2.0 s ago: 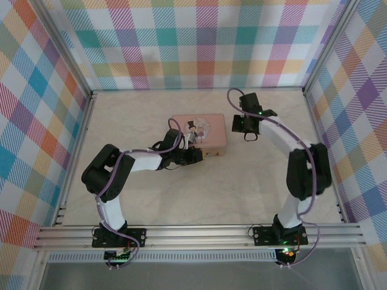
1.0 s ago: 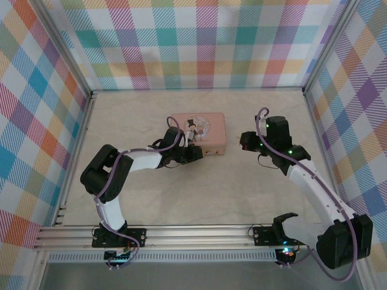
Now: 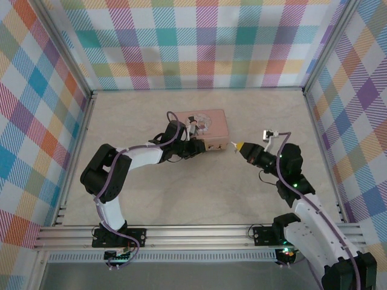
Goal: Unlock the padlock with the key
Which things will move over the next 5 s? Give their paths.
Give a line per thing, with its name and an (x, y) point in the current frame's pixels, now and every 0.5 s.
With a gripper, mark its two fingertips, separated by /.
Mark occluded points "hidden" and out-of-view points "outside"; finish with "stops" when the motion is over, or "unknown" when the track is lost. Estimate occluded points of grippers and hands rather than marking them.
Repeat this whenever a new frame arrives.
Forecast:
silver keys on ring: (235, 147) (235, 155) (227, 155) (221, 152) (220, 150) (215, 151) (211, 151) (211, 152) (210, 152) (210, 152) (209, 149)
robot's left gripper: (204, 150)/(206, 149) (204, 149)/(207, 148) (205, 147)/(207, 146) (205, 146)/(207, 145) (205, 144)/(207, 143) stops
robot's right gripper: (238, 144)/(238, 144) (239, 153)/(239, 153) (230, 156)/(230, 156) (224, 147)/(224, 147) (219, 150)/(219, 150) (214, 151)/(214, 152) (213, 148)/(213, 148) (212, 148)/(212, 149) (212, 150)/(212, 150) (212, 151)/(212, 152) (211, 148)/(211, 148)

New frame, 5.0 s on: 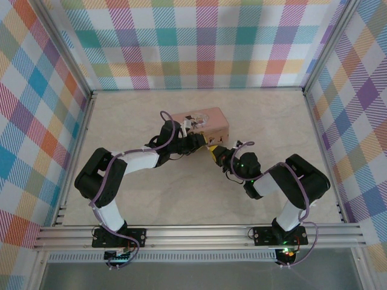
small brass padlock: (206, 144) (206, 143) (205, 143) (205, 142) (205, 141) (204, 140) (203, 139) (202, 139) (202, 140) (204, 148) (203, 153)
silver keys on ring: (209, 149) (209, 149) (208, 148) (207, 147) (206, 146) (205, 144) (204, 143) (203, 142) (203, 143) (205, 152) (204, 157)
robot's left gripper: (205, 142)/(207, 141) (205, 142)/(207, 140) (205, 141)/(207, 140) (205, 141)/(207, 139) (205, 140)/(207, 139) (205, 140)/(206, 139) (203, 137)/(204, 136) (203, 137)/(203, 137) (202, 139)/(203, 138) (204, 147)/(205, 147) (203, 151)/(203, 151)
robot's right gripper: (211, 148)/(211, 148) (211, 148)/(211, 148) (211, 147)/(211, 147) (211, 146)/(211, 146) (208, 145)/(208, 146) (208, 143)/(208, 144) (205, 139)/(205, 140) (205, 140)/(205, 140) (205, 141)/(205, 141) (214, 149)/(214, 153) (219, 154)/(221, 159)

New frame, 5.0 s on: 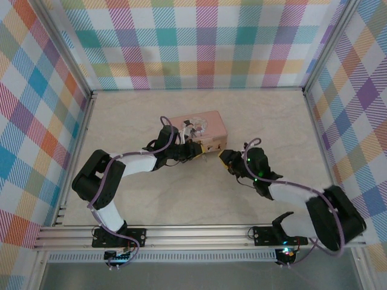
pink tin box: (198, 134) (197, 134) (197, 135) (197, 136) (197, 136) (196, 136) (196, 136) (194, 139) stops
robot's left gripper: (203, 151)/(204, 151) (202, 153)/(203, 152) (202, 154)/(202, 153) (201, 154)/(202, 153) (201, 154)/(202, 153) (201, 154)/(202, 153) (201, 154)/(201, 153) (193, 162)/(198, 159) (177, 159)/(185, 155) (157, 152)/(167, 146) (162, 146)/(171, 141)
robot's right gripper: (219, 154)/(221, 159) (220, 157)/(228, 159) (212, 156)/(223, 153) (201, 163)/(210, 158) (199, 161)/(207, 155) (199, 162)/(206, 157) (201, 160)/(201, 160) (199, 169)/(199, 169) (197, 172)/(197, 172) stops

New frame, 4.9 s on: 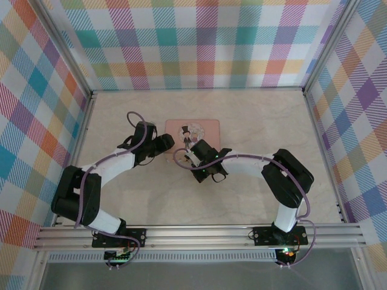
robot's left gripper: (161, 147)/(171, 141) (162, 145)/(171, 140) (162, 144)/(172, 139) (163, 143)/(172, 138) (165, 143)/(174, 138) (166, 143)/(174, 138) (166, 143)/(175, 138) (166, 143)/(175, 138) (166, 143)/(175, 138) (161, 140)/(170, 134) (153, 140)/(168, 130)
robot's right gripper: (196, 172)/(196, 172) (198, 171)/(198, 170) (200, 168)/(200, 168) (200, 168)/(201, 168) (199, 167)/(200, 167) (199, 167)/(199, 166) (199, 169)/(199, 169) (197, 169)/(197, 168) (193, 167)/(193, 166) (191, 162)/(191, 161) (199, 153)/(199, 152)

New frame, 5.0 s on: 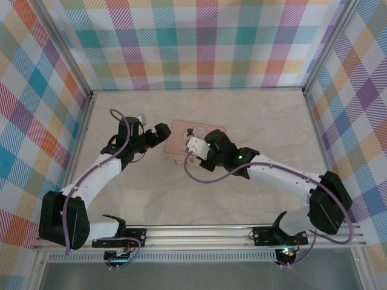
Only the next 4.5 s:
robot's left gripper: (153, 140)/(168, 130) (154, 147)/(169, 138) (155, 149)/(170, 139) (155, 150)/(170, 140) (154, 152)/(169, 142) (151, 152)/(167, 142) (127, 137)/(149, 132) (117, 149)/(138, 145) (122, 149)/(142, 146) (122, 147)/(142, 144)
robot's right gripper: (199, 153)/(199, 152) (224, 140)/(225, 140) (258, 142)/(259, 141) (257, 151)/(258, 151) (255, 152)/(257, 151) (252, 142)/(263, 140) (256, 137)/(278, 138) (265, 141)/(287, 145) (258, 141)/(278, 142) (258, 139)/(279, 140)

